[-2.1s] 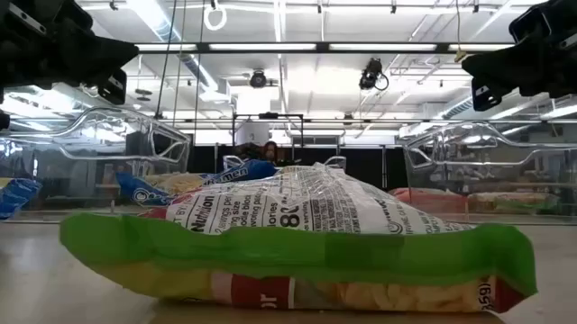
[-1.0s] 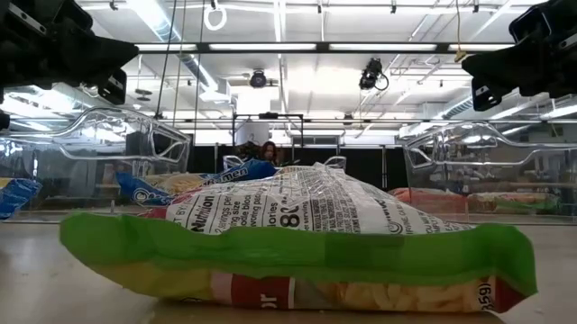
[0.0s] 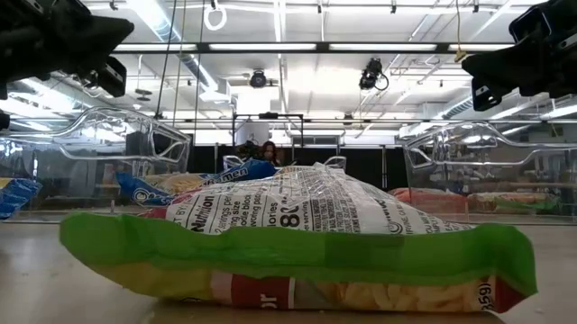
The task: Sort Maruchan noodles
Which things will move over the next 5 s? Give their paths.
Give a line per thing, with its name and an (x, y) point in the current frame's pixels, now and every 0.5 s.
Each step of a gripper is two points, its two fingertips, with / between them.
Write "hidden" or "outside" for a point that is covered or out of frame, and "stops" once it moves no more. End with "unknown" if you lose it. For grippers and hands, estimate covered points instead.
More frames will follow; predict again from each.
orange ramen packet: hidden hidden hidden hidden hidden hidden (187, 183) (182, 131) (92, 109) (18, 133) (13, 164)
robot's left gripper: (131, 24)/(129, 23) (144, 16)/(144, 15) (177, 105)/(177, 105) (134, 159)/(150, 151) (140, 197)/(162, 188) (155, 202)/(175, 192) (174, 191)/(176, 190) (168, 113)/(168, 113) (96, 73)/(96, 73) (10, 108)/(11, 108) outside

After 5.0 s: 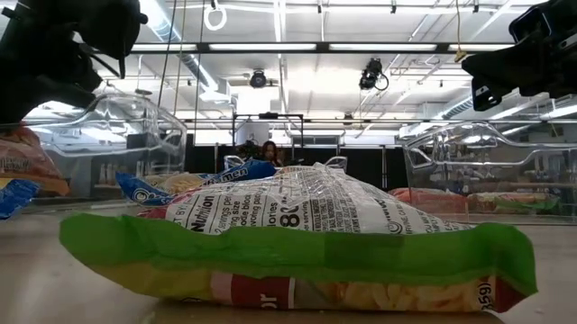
orange ramen packet: (13, 164) (13, 172) (16, 176) stops
clear plastic bin: (84, 157) (89, 168) stops
robot's left gripper: outside (0, 133)/(7, 138) (7, 122)/(12, 126) (10, 92)/(16, 92) outside outside outside outside outside outside outside

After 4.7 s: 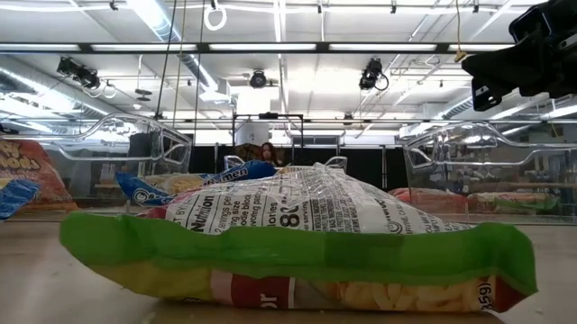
orange ramen packet: hidden hidden hidden hidden (9, 61) (16, 80) (28, 110) (41, 141) (35, 148) (32, 155) (37, 162)
blue ramen packet: (7, 198) (7, 201) (6, 204) (8, 206) (18, 205) (23, 205) stops
robot's left gripper: outside outside outside outside outside (28, 0)/outside (69, 82)/(67, 82) (37, 116)/(36, 115) (23, 105)/(21, 105) (24, 125)/(22, 125) (44, 137)/(41, 137)

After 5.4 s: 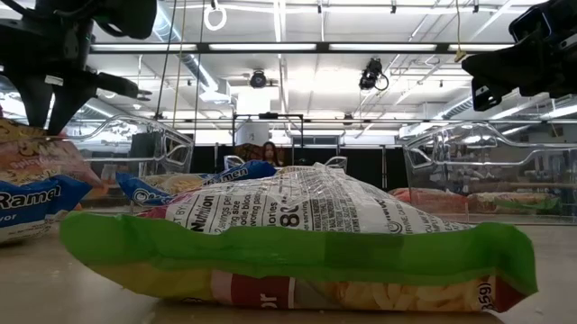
orange ramen packet: hidden hidden hidden hidden hidden hidden hidden (294, 102) (180, 41) (106, 69) (111, 126)
robot's left gripper: (50, 138)/(35, 135) (77, 104)/(56, 101) (255, 70)/(253, 65) (275, 159)/(288, 155) (263, 191)/(284, 186) (272, 208)/(291, 201) (299, 188)/(299, 188) (300, 69)/(300, 69) outside (97, 49)/(97, 49) (128, 101)/(128, 101)

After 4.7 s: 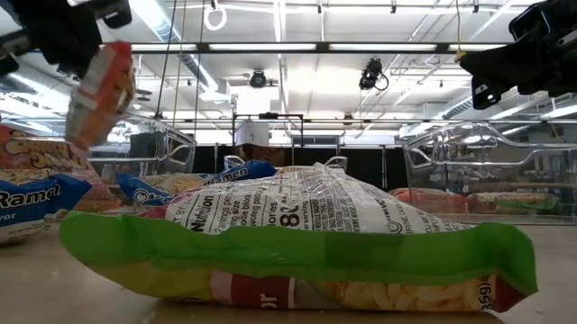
orange ramen packet: (101, 95) (117, 147) (93, 151) (90, 165) (97, 167) stops
orange ramen packet: (427, 202) (427, 202) (427, 202) (427, 202) (427, 202) (427, 202) (427, 202) (427, 202) (420, 191) (367, 137) (314, 83)
robot's left gripper: (111, 71)/(111, 71) (120, 111)/(120, 111) (83, 128)/(83, 129) (86, 153)/(85, 153) (94, 152)/(83, 154) (112, 117)/(94, 119) (155, 34)/(152, 24) (161, 22)/(158, 10) (180, 7)/outside (224, 5)/outside (262, 38)/(280, 21)
robot's right gripper: (464, 61)/(460, 63) (455, 60)/(453, 63) (456, 41)/(453, 44) (446, 47)/(445, 49) (414, 76)/(414, 77) (403, 123)/(409, 125) (413, 172)/(417, 171) (418, 201)/(425, 199) (414, 177)/(414, 177) (373, 93)/(373, 93) (310, 37)/(310, 37)

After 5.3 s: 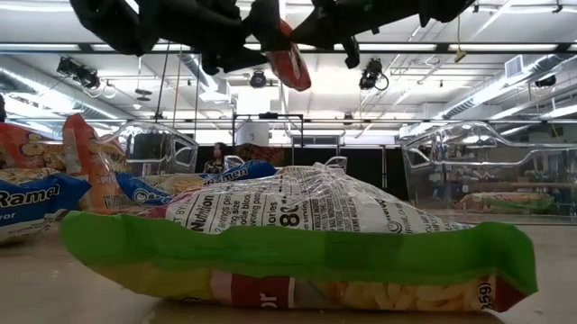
orange ramen packet: (97, 166) (97, 166) (97, 166) (94, 166) (84, 166) stops
orange ramen packet: (286, 54) (283, 50) (261, 53) (202, 84) (150, 131) (127, 160) (130, 167) stops
robot's left gripper: (268, 57)/(292, 43) (270, 56)/(292, 44) (259, 50)/(270, 48) (156, 74)/(168, 65) (127, 113)/(143, 107) (112, 147)/(135, 138) (119, 72)/(134, 48) (153, 5)/outside (154, 11)/outside (141, 7)/outside (146, 8)/outside
robot's right gripper: (291, 37)/(291, 37) (286, 28)/(286, 28) outside (353, 2)/(355, 16) (401, 7)/(396, 29) outside (333, 32)/(326, 53) (396, 145)/(367, 136) (412, 174)/(372, 148) (417, 217)/(380, 182) (368, 211)/(342, 178)

